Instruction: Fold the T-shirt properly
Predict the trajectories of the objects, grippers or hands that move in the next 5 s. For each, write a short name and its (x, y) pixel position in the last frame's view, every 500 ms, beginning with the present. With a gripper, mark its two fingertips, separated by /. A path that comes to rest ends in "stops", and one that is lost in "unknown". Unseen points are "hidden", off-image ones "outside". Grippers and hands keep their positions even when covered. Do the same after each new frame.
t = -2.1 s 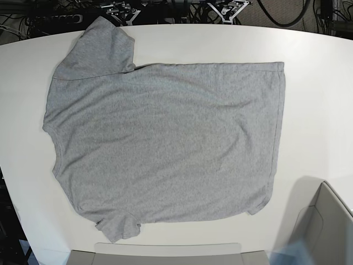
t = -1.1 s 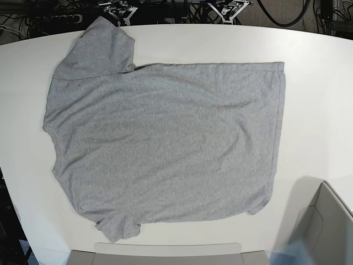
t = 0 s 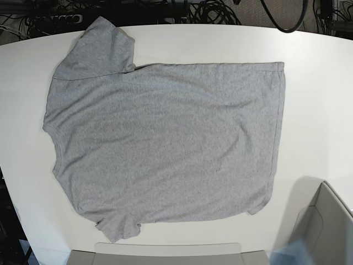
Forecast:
robot's left gripper: outside outside outside (263, 2)/(259, 2) (264, 0)/outside (263, 0)/outside (266, 4)/(262, 4) (282, 12)/(278, 12) (274, 56)/(264, 57) (278, 76)/(271, 78) (279, 64)/(272, 67)
robot's right gripper: outside outside outside (65, 24)/(58, 22) (70, 37)/(63, 34) (73, 44)/(67, 40) (78, 53)/(72, 49) stops

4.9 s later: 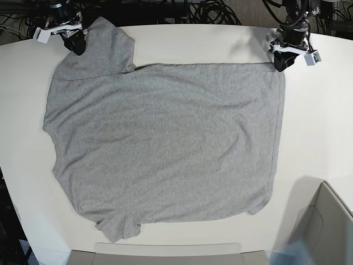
grey T-shirt: (159, 137) (159, 137) (159, 137) (167, 124) (170, 129) (173, 135) (174, 145) (174, 150) (175, 153) stops
robot's left gripper: (279, 63)/(272, 65) (275, 66)/(268, 68) (268, 71)/(266, 71) (278, 53)/(277, 54) (287, 51)/(286, 52) (296, 71)/(296, 71) (296, 93)/(295, 94) (292, 108)/(292, 108) (288, 118)/(288, 118) (289, 120)/(289, 120) (288, 129)/(287, 129)
robot's right gripper: (79, 52)/(72, 48) (84, 53)/(77, 49) (87, 50)/(86, 50) (84, 48)/(83, 47) (79, 58)/(79, 58) (75, 83)/(74, 83) (65, 116)/(65, 116) (66, 130)/(66, 130) (73, 136)/(72, 136) (77, 158)/(77, 158) (79, 158)/(79, 158)

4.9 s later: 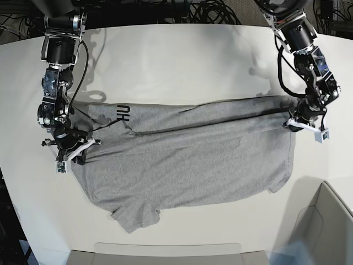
grey T-shirt: (175, 155) (175, 156) (175, 156) (175, 156) (175, 156) (175, 156) (175, 155) (174, 155) (175, 155) (175, 155) (183, 146)
robot's left gripper: (290, 124)/(289, 125) (286, 129)/(283, 130) (298, 130)/(291, 132) (296, 120)/(288, 123) (295, 117)/(287, 119) (295, 117)/(287, 119) (295, 115)/(287, 118) (294, 113)/(287, 116) (296, 111)/(285, 115) (283, 109)/(272, 112) (286, 101)/(285, 102)
robot's right gripper: (79, 162)/(78, 162) (79, 160)/(78, 160) (85, 165)/(75, 164) (68, 132)/(58, 129) (61, 126)/(53, 122) (64, 115)/(57, 109) (65, 112)/(58, 106) (61, 111)/(54, 105) (63, 114)/(56, 108) (64, 113)/(56, 107) (84, 105)/(83, 105)

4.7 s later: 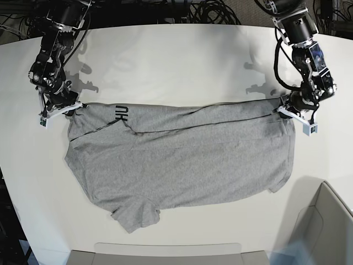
grey T-shirt: (175, 155) (188, 140) (200, 125) (206, 111) (207, 109) (207, 109) (207, 109) (207, 109) (206, 105) stops
robot's left gripper: (278, 109)/(275, 110) (293, 93)/(292, 94) (311, 77)/(310, 77) (321, 65)/(320, 65) (322, 66)/(319, 65) (327, 78)/(315, 74) (329, 101)/(317, 97) (326, 101)/(313, 97) (326, 100)/(313, 97) (322, 99)/(310, 96) (322, 99)/(310, 96)
robot's right gripper: (71, 110)/(68, 109) (94, 98)/(93, 98) (99, 67)/(99, 67) (87, 62)/(86, 62) (87, 62)/(86, 62) (87, 74)/(77, 73) (115, 141)/(105, 143) (122, 141)/(113, 140) (120, 118)/(110, 118) (118, 182)/(109, 182) (133, 180)/(125, 180)

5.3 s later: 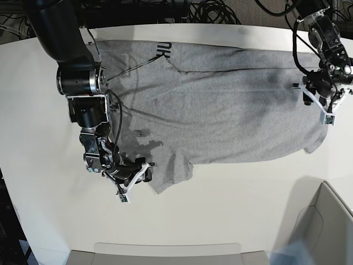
grey T-shirt: (206, 105) (206, 105) (206, 105) (206, 105) (206, 105) (206, 105) (207, 105) (207, 105) (206, 101) (206, 94) (205, 87)
robot's left gripper: (317, 98)/(305, 95) (315, 105)/(302, 102) (321, 142)/(307, 141) (312, 148)/(299, 148) (310, 144)/(297, 143) (295, 146)/(294, 146) (301, 150)/(300, 150) (315, 148)/(314, 148) (318, 137)/(318, 137) (324, 111)/(323, 111) (332, 99)/(331, 99)
robot's right gripper: (147, 178)/(138, 179) (143, 175)/(135, 176) (153, 173)/(144, 174) (151, 173)/(143, 174) (151, 172)/(142, 173) (146, 173)/(145, 173) (146, 186)/(146, 186) (150, 182)/(150, 182) (145, 173)/(145, 173) (139, 158)/(139, 158) (137, 142)/(137, 142)

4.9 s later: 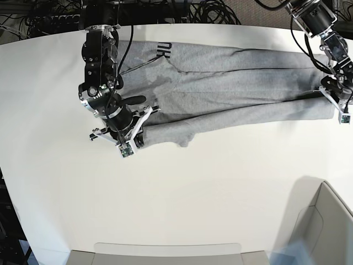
grey T-shirt: (205, 88) (204, 83) (203, 80) stops
robot's left gripper: (331, 100)/(330, 99) (337, 87)/(336, 87) (338, 76)/(337, 76) (332, 70)/(332, 70) (333, 71)/(332, 70) (350, 77)/(335, 74) (344, 73)/(329, 72) (335, 75)/(320, 73) (316, 68)/(303, 64) (311, 64)/(311, 64) (328, 70)/(321, 69)
robot's right gripper: (138, 145)/(137, 145) (134, 134)/(133, 134) (128, 114)/(128, 114) (133, 79)/(132, 79) (135, 71)/(134, 71) (140, 67)/(131, 71) (148, 62)/(139, 66) (148, 64)/(139, 69) (148, 65)/(139, 69) (147, 68)/(139, 72) (147, 68)/(138, 72)

